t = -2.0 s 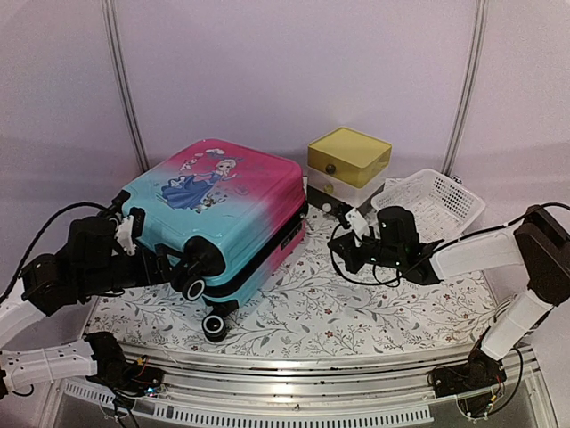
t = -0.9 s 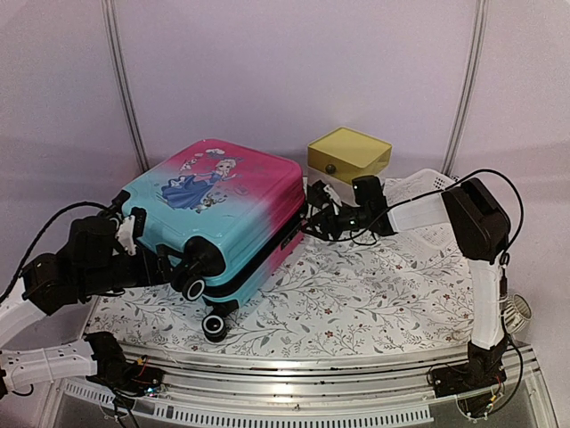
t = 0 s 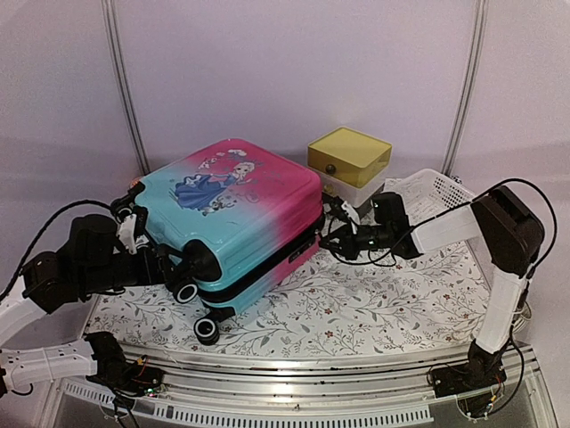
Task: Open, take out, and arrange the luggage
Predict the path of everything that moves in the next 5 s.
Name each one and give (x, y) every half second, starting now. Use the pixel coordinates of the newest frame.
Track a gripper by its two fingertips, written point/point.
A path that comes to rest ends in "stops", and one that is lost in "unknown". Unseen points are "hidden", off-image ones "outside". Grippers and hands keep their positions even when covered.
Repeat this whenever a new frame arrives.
pink and turquoise suitcase: (228, 223) (254, 232) (264, 242) (264, 242) (264, 242) (265, 242) (265, 242) (263, 241) (254, 237) (247, 225) (247, 223)
robot's left gripper: (162, 263)/(189, 258) (158, 244)/(184, 240) (186, 250)/(205, 250) (189, 245)/(209, 244) (181, 237)/(202, 233) (172, 242)/(195, 238) (198, 288)/(198, 288) (214, 321)/(214, 321) (190, 283)/(190, 283) (178, 249)/(179, 248) (169, 233)/(173, 230)
robot's right gripper: (320, 243)/(321, 242) (331, 284)/(332, 283) (312, 323)/(313, 321) (324, 319)/(326, 317) (362, 296)/(365, 296) (363, 271)/(385, 265) (370, 225)/(393, 221) (357, 221)/(380, 219) (339, 239)/(360, 232) (293, 273)/(309, 257) (301, 307)/(312, 294)

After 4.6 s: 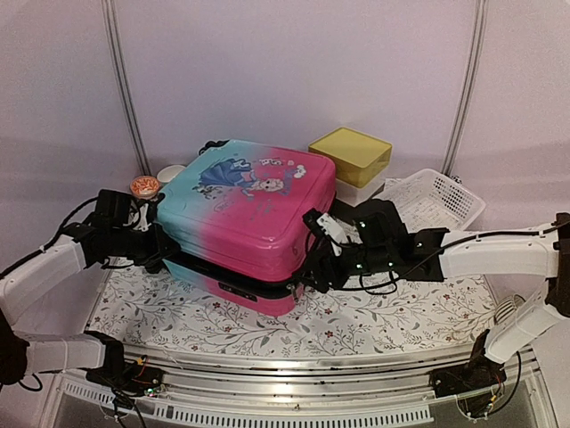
robot's left gripper: (177, 248)/(180, 247) (168, 230)/(173, 227) (173, 235)/(177, 232) (176, 241)/(180, 238) stops
robot's right gripper: (293, 276)/(309, 260) (298, 306)/(309, 293) (289, 298)/(297, 289) (299, 291)/(300, 291) (315, 274)/(320, 269) (297, 305)/(303, 295) (291, 310)/(296, 303) (295, 302)/(297, 301) (317, 281)/(319, 280) (336, 250)/(338, 249) (346, 219)/(348, 218)

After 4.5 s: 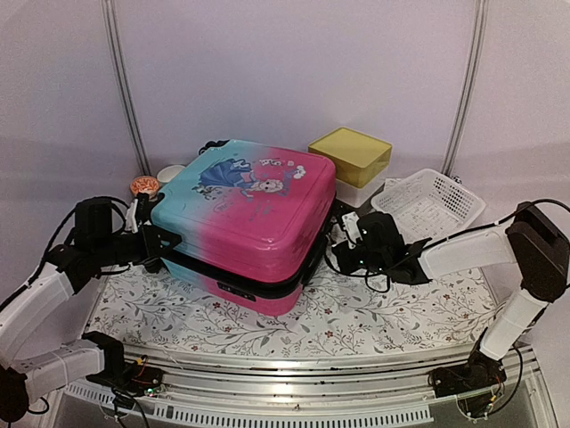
robot's left gripper: (176, 241)/(180, 238) (175, 241)/(179, 238) (174, 240)/(179, 237) (168, 235)/(174, 232) (166, 235)/(173, 232) (166, 238)/(174, 235) (167, 241)/(176, 237) (171, 246)/(180, 241) (178, 248)/(186, 242) (172, 232)/(182, 224) (156, 226)/(166, 219)
robot's right gripper: (337, 248)/(339, 247) (346, 217)/(348, 217) (350, 228)/(357, 228) (342, 241)/(349, 243) (338, 239)/(345, 243) (333, 243)/(339, 248) (326, 242)/(331, 248) (323, 245)/(324, 248) (317, 262)/(318, 266) (287, 279)/(293, 285) (328, 262)/(336, 266)

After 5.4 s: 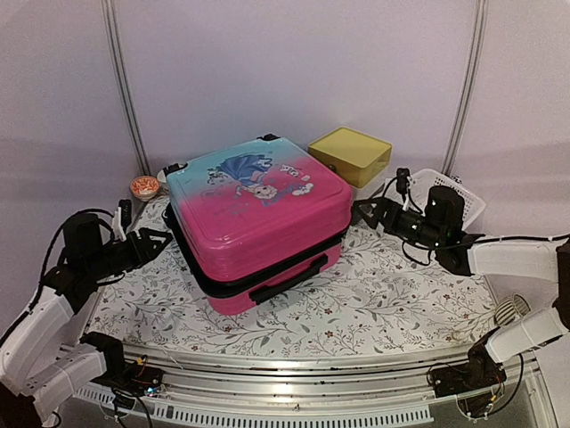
pink and turquoise suitcase: (256, 222) (256, 222) (245, 226) (234, 229) (224, 232) stops
robot's left gripper: (162, 243)/(171, 236) (165, 246)/(175, 238) (147, 222)/(160, 216) (142, 220)/(157, 217) (151, 221)/(164, 220) (150, 223)/(163, 221) (149, 223)/(163, 221) (145, 225)/(160, 223) stops
robot's right gripper: (355, 205)/(373, 211) (333, 182)/(346, 188) (301, 210)/(319, 209) (317, 260)/(329, 254) (308, 286)/(316, 279) (290, 293)/(296, 288) (291, 288)/(293, 287) (317, 276)/(319, 275) (318, 259)/(319, 258) (312, 251)/(315, 249) (313, 237)/(320, 233)

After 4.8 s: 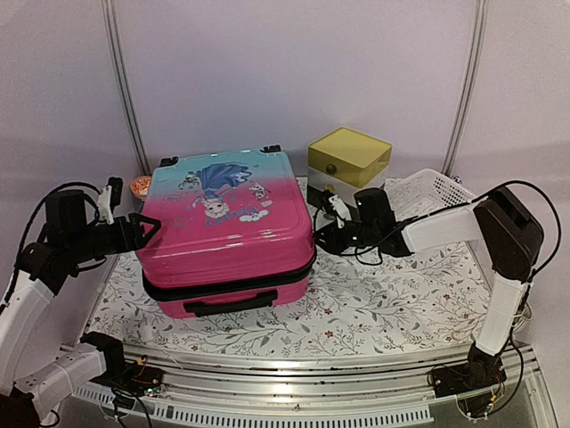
pink and turquoise suitcase: (225, 232) (225, 232) (225, 232) (225, 232) (226, 232) (226, 232) (228, 232) (237, 232) (246, 232) stops
robot's left gripper: (145, 228)/(160, 224) (140, 226)/(157, 222) (139, 225)/(155, 221) (128, 224)/(150, 219) (121, 230)/(147, 219) (125, 242)/(151, 226) (144, 242)/(165, 230) (154, 245)/(171, 233) (175, 257)/(189, 247) (213, 293)/(224, 290) (217, 284)/(231, 282)
robot's right gripper: (311, 238)/(317, 235) (321, 230)/(331, 225) (330, 244)/(339, 237) (335, 244)/(344, 235) (340, 235)/(360, 221) (341, 220)/(365, 216) (318, 232)/(335, 228) (305, 226)/(323, 223) (308, 204)/(331, 207) (298, 193)/(323, 197) (320, 201)/(349, 206)

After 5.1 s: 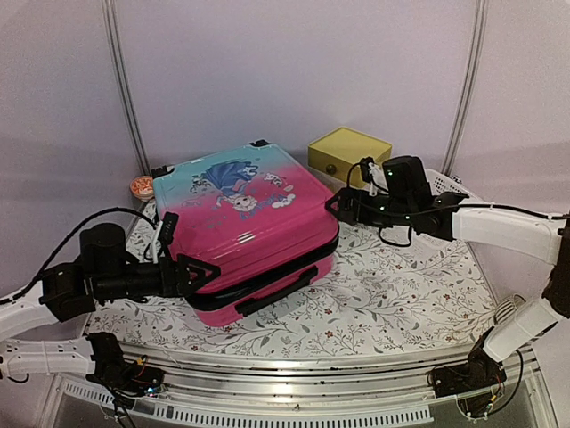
robot's left gripper: (205, 274)/(220, 271) (158, 234)/(182, 224) (129, 190)/(154, 176) (131, 158)/(156, 147) (149, 172)/(170, 160) (160, 179)/(172, 169) (144, 194)/(155, 183) (134, 228)/(146, 214) (143, 246)/(159, 230) (157, 246)/(166, 230) (159, 240)/(163, 226)
robot's right gripper: (325, 206)/(354, 212) (322, 227)/(349, 235) (309, 226)/(333, 238) (297, 233)/(321, 247) (295, 235)/(319, 250) (287, 231)/(309, 247) (305, 219)/(326, 238) (308, 195)/(334, 208) (307, 186)/(334, 193) (330, 214)/(355, 211) (341, 230)/(360, 223)

